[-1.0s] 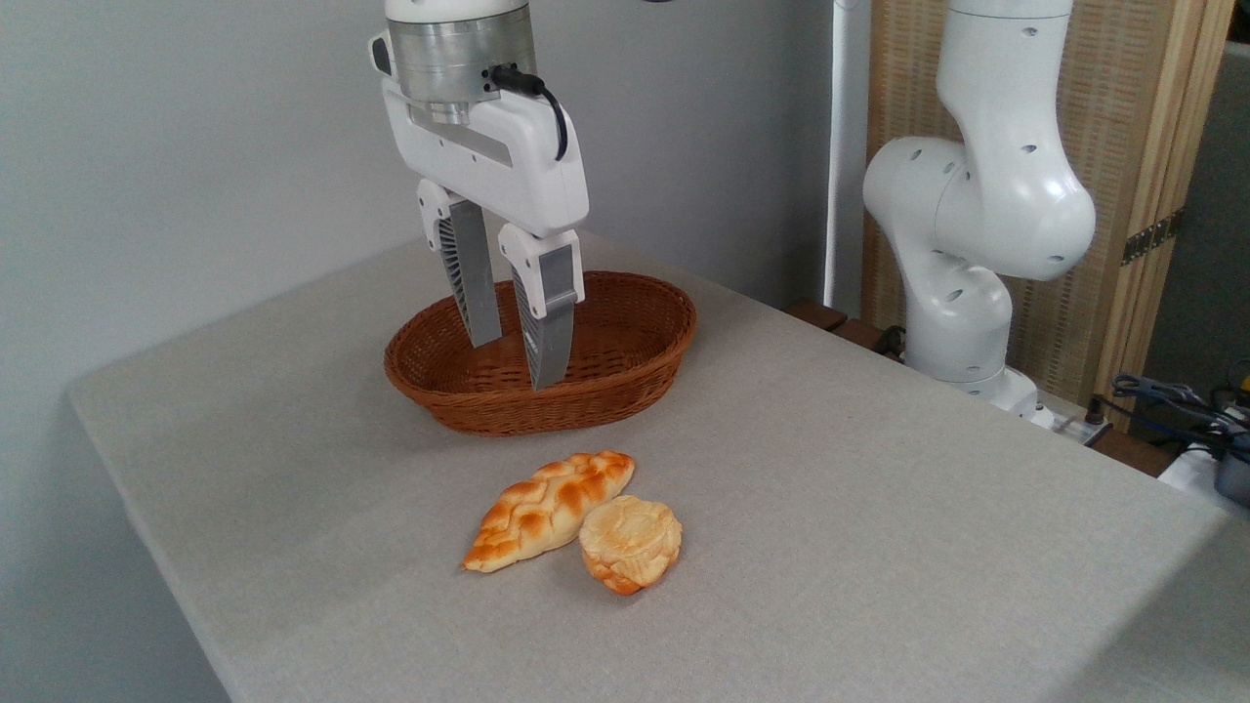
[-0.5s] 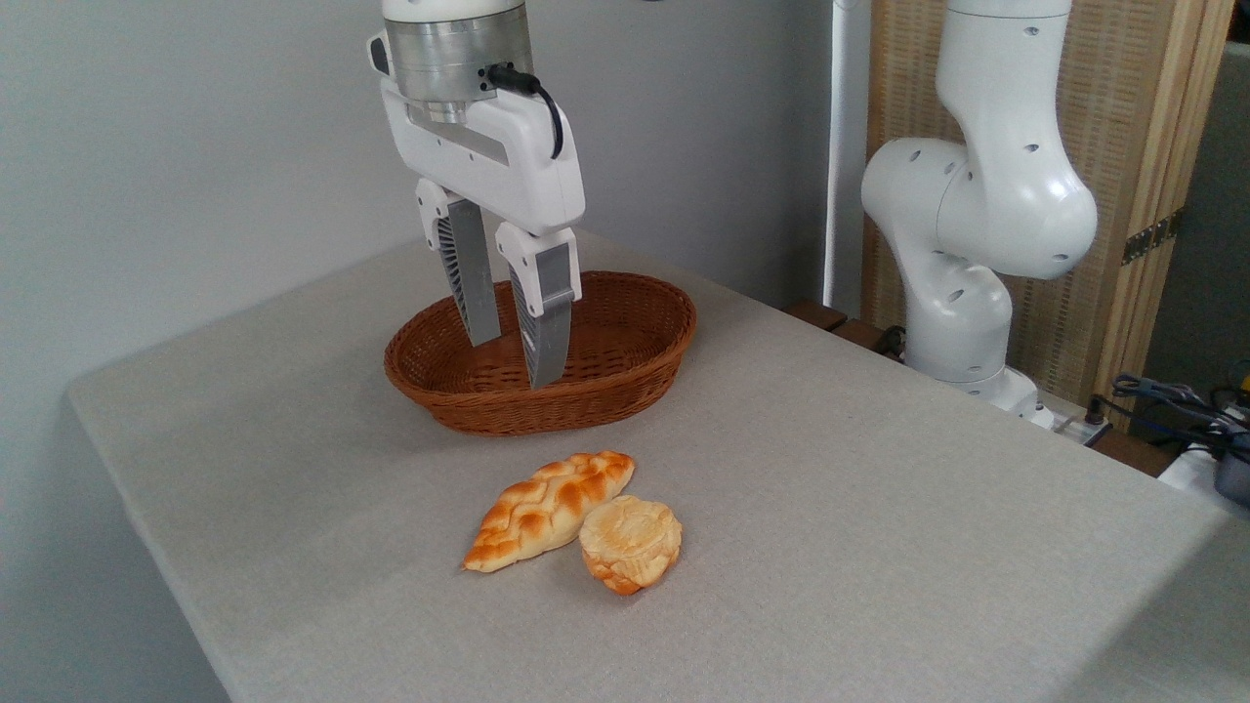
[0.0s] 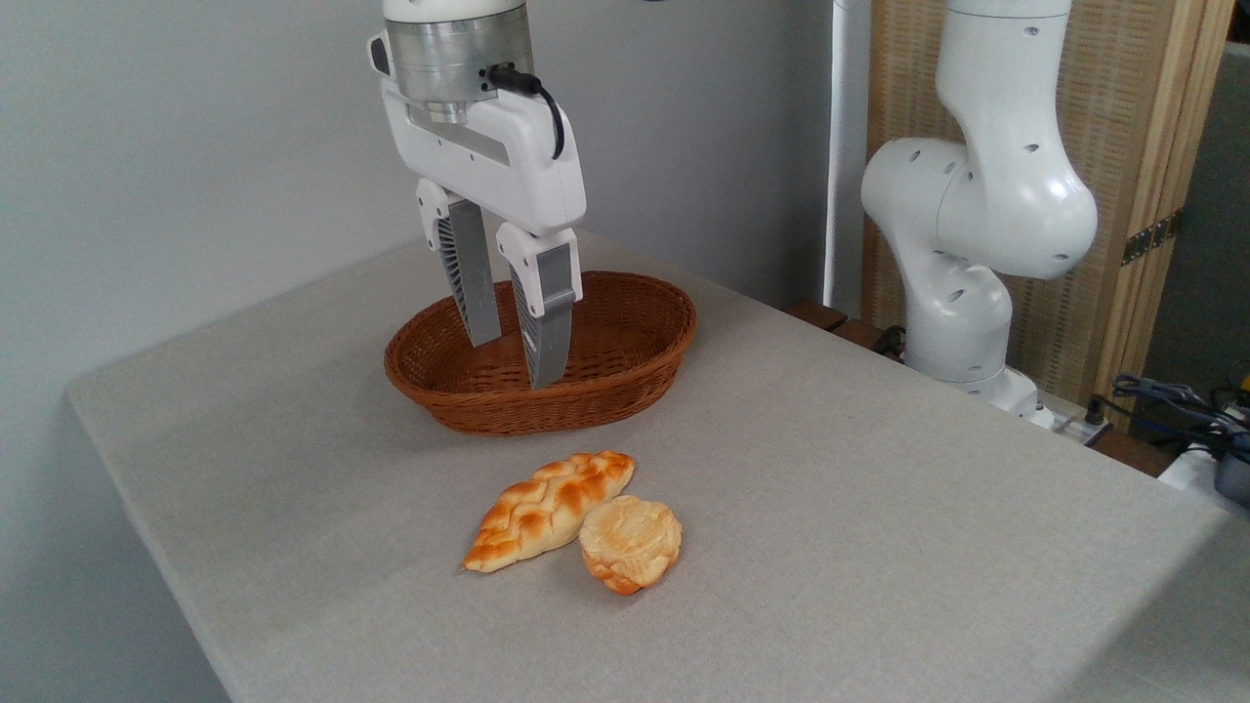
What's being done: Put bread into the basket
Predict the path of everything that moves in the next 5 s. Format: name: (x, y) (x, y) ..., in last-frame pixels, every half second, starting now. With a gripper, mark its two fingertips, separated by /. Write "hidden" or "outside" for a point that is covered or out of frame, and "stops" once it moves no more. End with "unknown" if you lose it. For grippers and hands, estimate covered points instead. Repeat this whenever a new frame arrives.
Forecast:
round golden pastry: (631, 543) (631, 543) (631, 543) (631, 543) (631, 543) (631, 543) (631, 543) (631, 543) (621, 533) (573, 482) (525, 432)
white gripper with gray fingers: (484, 342)/(545, 383) (488, 341)/(548, 382) (492, 340)/(552, 381) (496, 343)/(556, 384) (498, 357)/(555, 402) (522, 439)/(579, 489) (582, 486)/(640, 540) (600, 506)/(655, 557) (597, 500)/(648, 547) (556, 452)/(595, 490) (516, 404)/(543, 434)

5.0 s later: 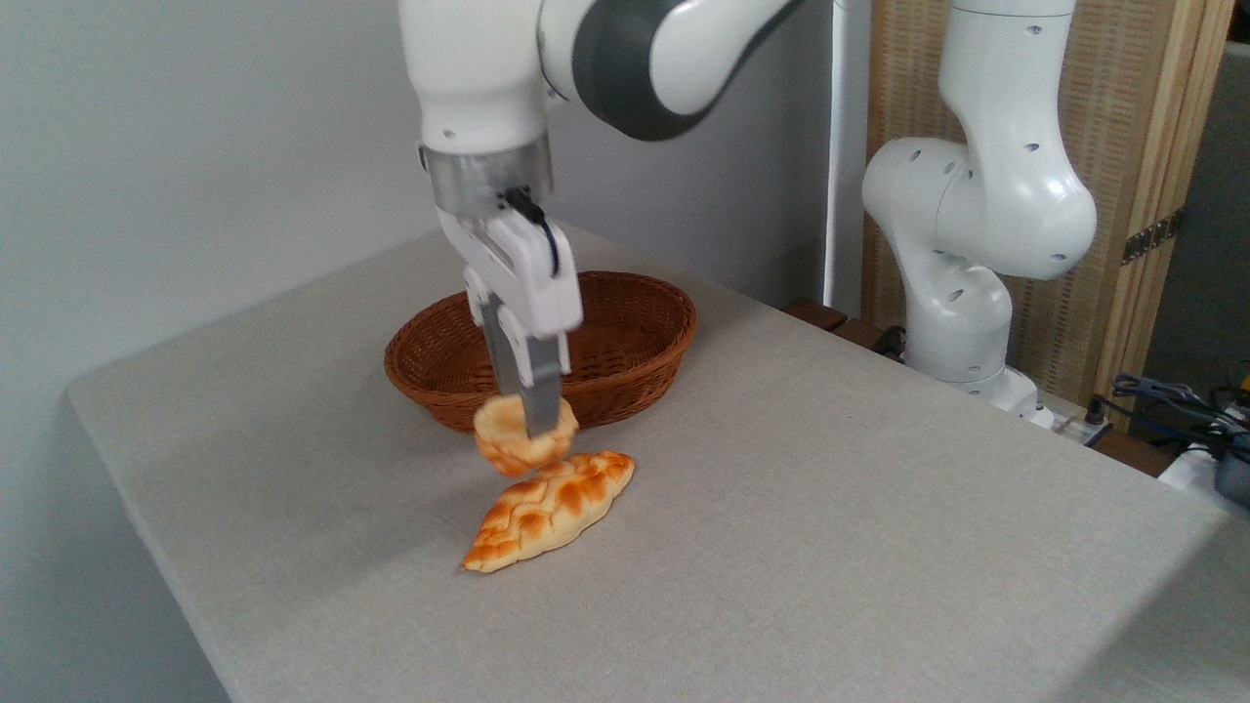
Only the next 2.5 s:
round golden pastry: (525, 432) (490, 334) (504, 330) (520, 355) stops
white gripper with gray fingers: (516, 404)/(543, 434) (482, 312)/(502, 336) (498, 311)/(514, 334) (485, 304)/(514, 343) (478, 317)/(523, 359) (492, 332)/(547, 373)

